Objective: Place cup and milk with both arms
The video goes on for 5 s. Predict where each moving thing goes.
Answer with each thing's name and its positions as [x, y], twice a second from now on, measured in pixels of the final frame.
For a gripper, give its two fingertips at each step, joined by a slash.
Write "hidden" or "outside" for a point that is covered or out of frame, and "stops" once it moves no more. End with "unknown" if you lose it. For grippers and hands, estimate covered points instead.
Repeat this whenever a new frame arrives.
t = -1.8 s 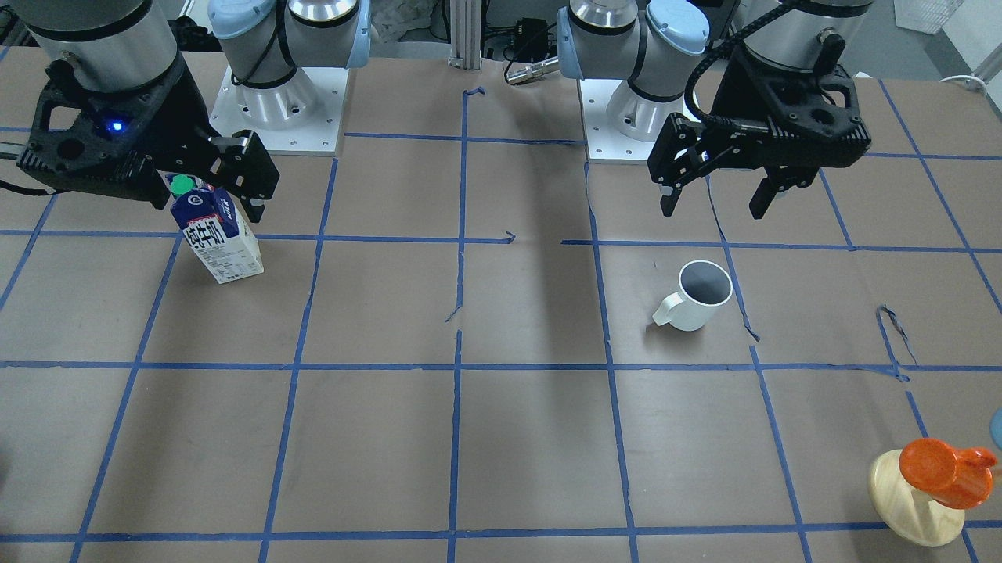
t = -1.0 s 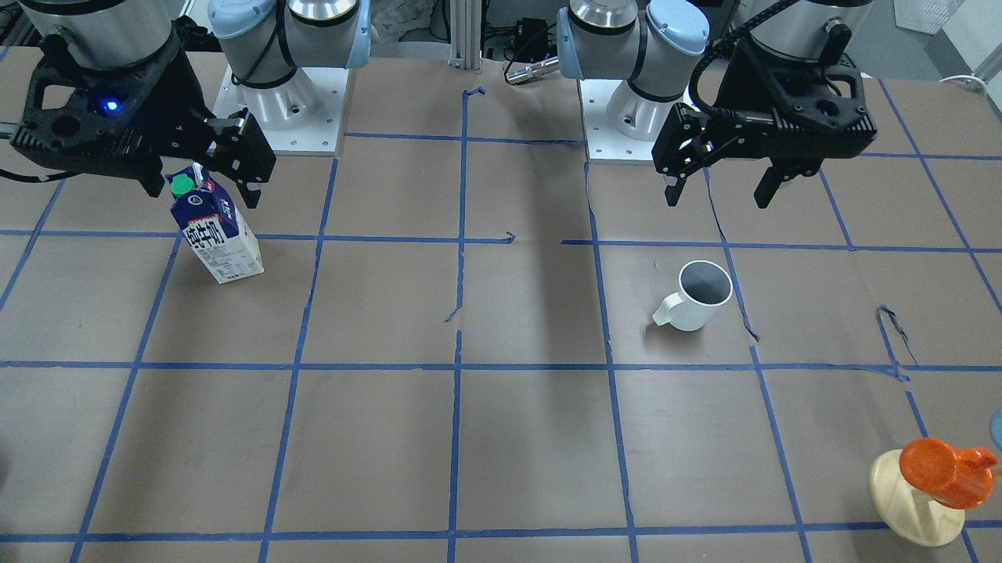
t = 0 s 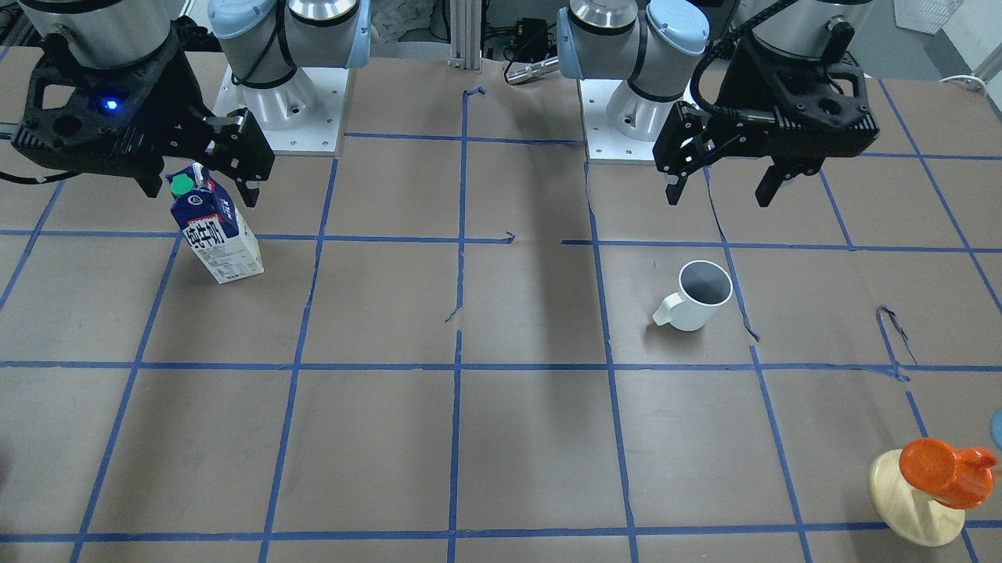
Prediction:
white mug: [695, 296] [695, 296] [695, 296] [695, 296] [695, 296] [693, 295] [690, 294] [632, 291] [534, 287] [486, 283] [463, 279]
robot's left gripper: [756, 202]/[674, 201] [755, 202]/[674, 201] [792, 218]/[719, 218] [811, 258]/[753, 255] [777, 283]/[725, 279] [744, 293]/[709, 290] [722, 292]/[719, 292] [666, 287]/[664, 287] [562, 275]/[560, 275] [503, 269]/[500, 270] [488, 265]/[485, 265]
robot's right gripper: [250, 199]/[160, 190] [249, 199]/[160, 190] [251, 198]/[161, 190] [250, 199]/[160, 190] [248, 200]/[159, 191] [245, 201]/[155, 193] [205, 211]/[114, 207] [156, 221]/[69, 221] [161, 201]/[77, 220] [187, 174]/[116, 200] [206, 165]/[144, 189]

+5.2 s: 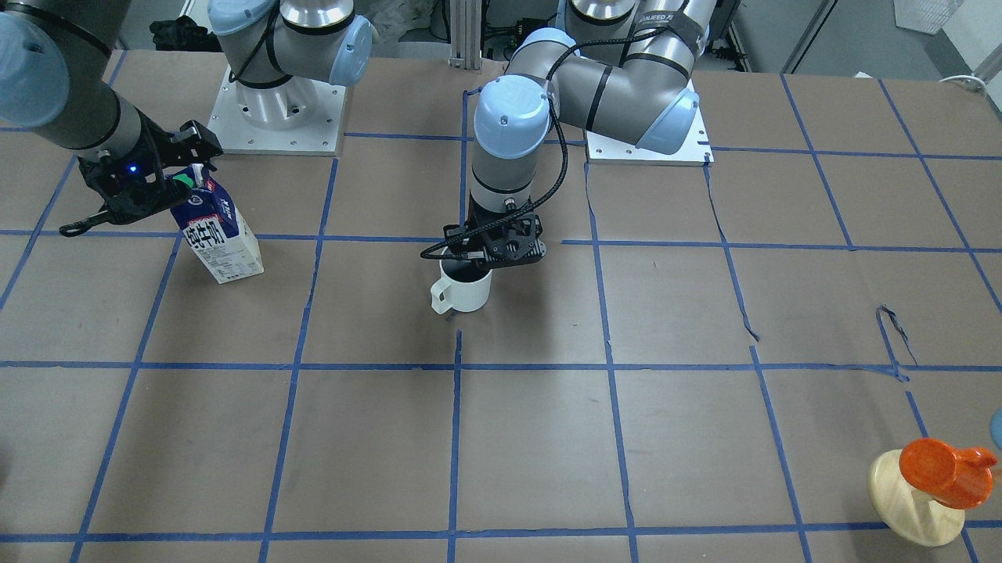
blue and white milk carton: [218, 228] [216, 230] [214, 233] [213, 236] [220, 253] [261, 260] [314, 260] [368, 260] [401, 258] [405, 256] [409, 253]
robot's left gripper: [499, 264]/[478, 267] [572, 269]/[513, 276] [692, 223]/[620, 222] [754, 219]/[677, 219] [763, 223]/[686, 223] stops
robot's right gripper: [211, 166]/[152, 190] [220, 180]/[166, 201] [216, 188]/[181, 201] [203, 193]/[175, 203] [204, 211]/[172, 217] [279, 212]/[248, 214] [374, 210]/[345, 210] [412, 216]/[384, 216] [415, 217]/[385, 218] [419, 216]/[361, 217] [375, 206]/[299, 204]

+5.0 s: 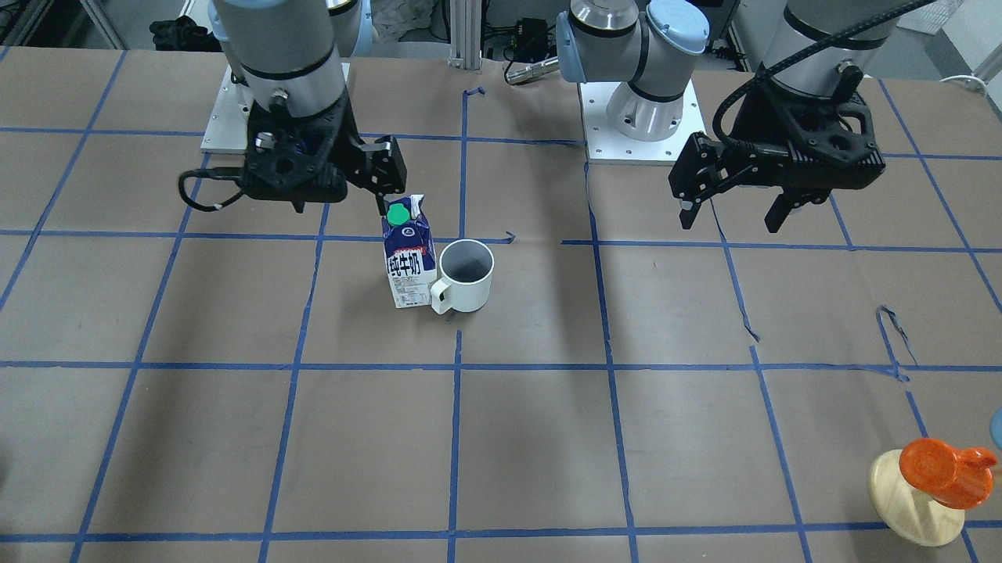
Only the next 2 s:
robot's right gripper: [383, 208]/[308, 206] [302, 190]/[216, 188] [220, 190]/[130, 189] [218, 189]/[129, 188] [215, 200]/[124, 199]

